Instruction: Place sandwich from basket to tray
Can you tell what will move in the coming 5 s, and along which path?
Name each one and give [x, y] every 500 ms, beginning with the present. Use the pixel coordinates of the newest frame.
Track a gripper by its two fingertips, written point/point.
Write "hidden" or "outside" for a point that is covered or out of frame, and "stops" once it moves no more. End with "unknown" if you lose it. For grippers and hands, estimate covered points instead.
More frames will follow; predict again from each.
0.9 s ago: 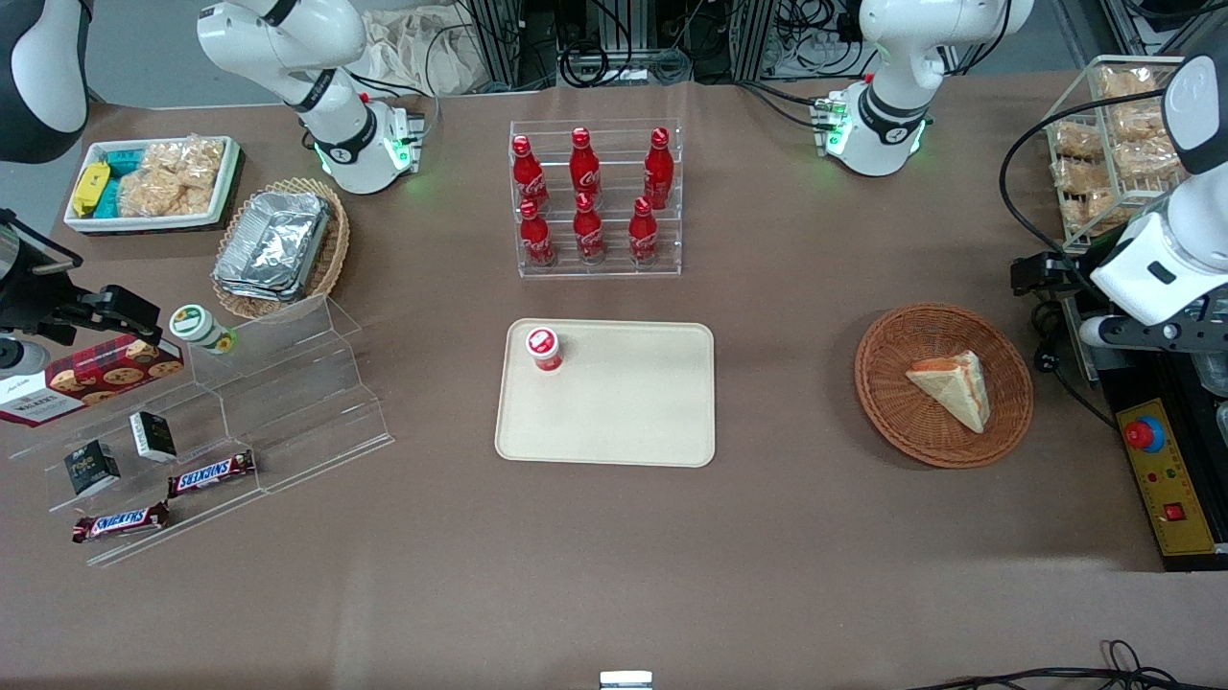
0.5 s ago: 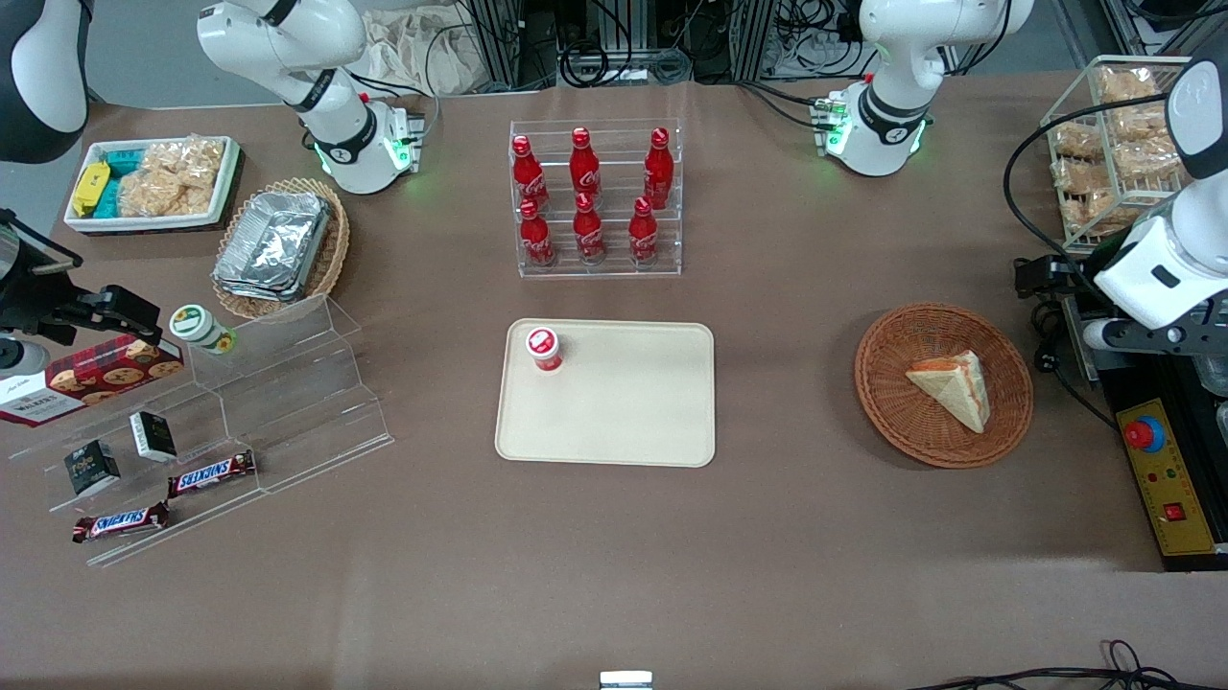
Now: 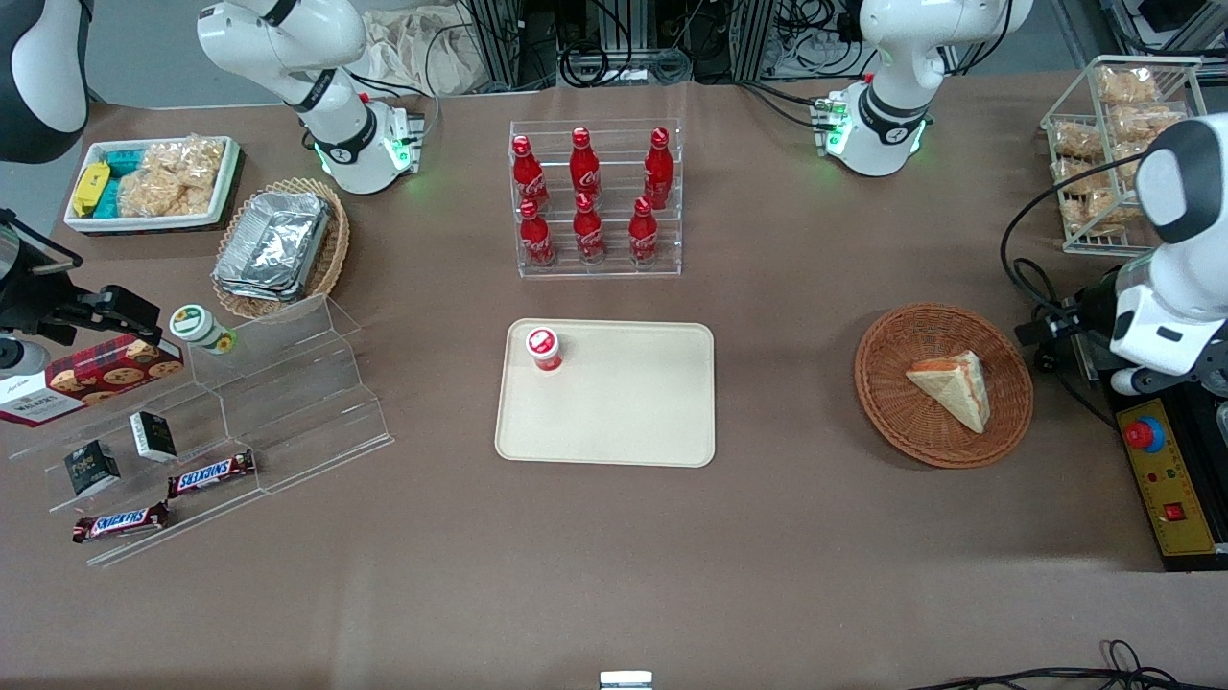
triangular sandwich: [954, 389] [954, 389] [954, 389] [954, 389] [954, 389] [971, 393] [943, 392] [826, 382] [719, 402] [685, 408] [683, 408]
gripper: [1024, 344]/[1083, 323] [985, 382]/[1019, 345] [968, 391]/[998, 353] [959, 392]/[990, 354] [942, 400]/[965, 369] [958, 400]/[969, 385] [968, 384]/[979, 376] [807, 368]/[821, 364] [714, 390]/[726, 386] [681, 398]/[692, 397] [665, 399]/[701, 393]

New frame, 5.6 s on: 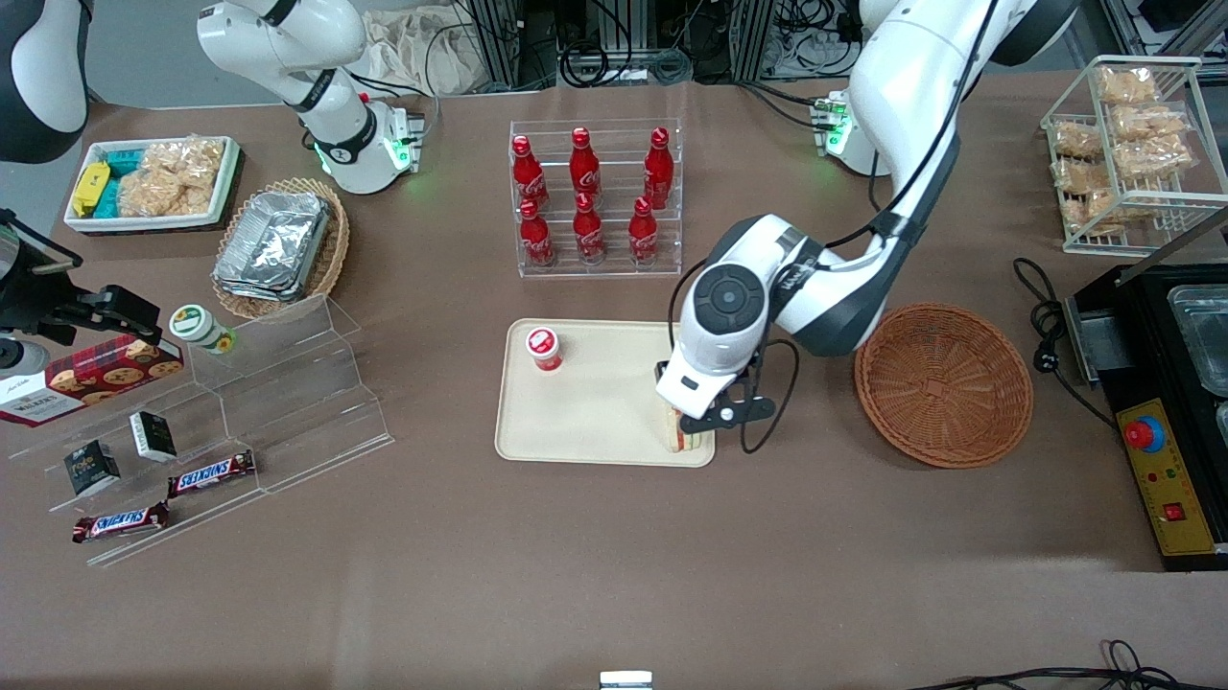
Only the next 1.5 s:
gripper: [678, 390]/[734, 378] [733, 380]/[792, 363] [896, 348]/[963, 339] [941, 296]/[1010, 289]

